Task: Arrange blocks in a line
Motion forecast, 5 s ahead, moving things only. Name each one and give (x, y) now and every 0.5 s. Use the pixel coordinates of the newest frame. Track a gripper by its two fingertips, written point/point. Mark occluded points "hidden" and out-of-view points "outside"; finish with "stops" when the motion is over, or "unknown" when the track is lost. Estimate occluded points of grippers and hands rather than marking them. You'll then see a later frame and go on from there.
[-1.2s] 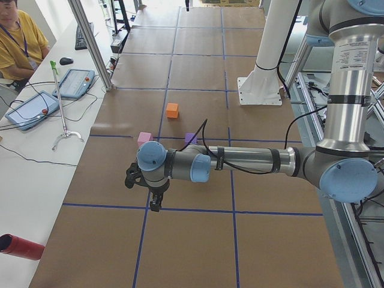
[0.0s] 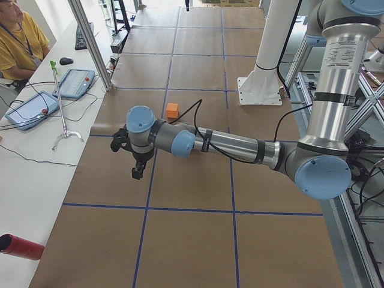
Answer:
orange block: (172, 110) (172, 110) (172, 110) (172, 110) (172, 111) (171, 111) (170, 116) (168, 133) (168, 140) stops
left gripper: (136, 179)/(139, 176) (145, 157)/(147, 153) (155, 134)/(156, 131) (164, 112)/(164, 108) (165, 114)/(166, 110) (167, 116)/(168, 112) (167, 122)/(168, 117) (165, 139)/(166, 135) (157, 148)/(158, 144) (146, 154)/(147, 150) (139, 164)/(140, 160)

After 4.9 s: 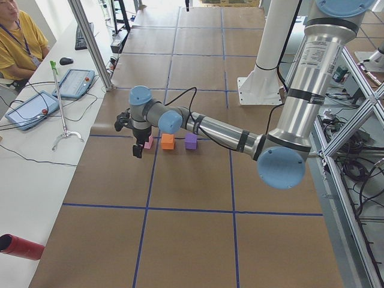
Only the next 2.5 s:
left gripper: (137, 158)/(139, 154) (146, 191)/(147, 187) (154, 221)/(155, 216) (151, 218)/(152, 213) (148, 215)/(150, 210) (148, 214)/(149, 210)

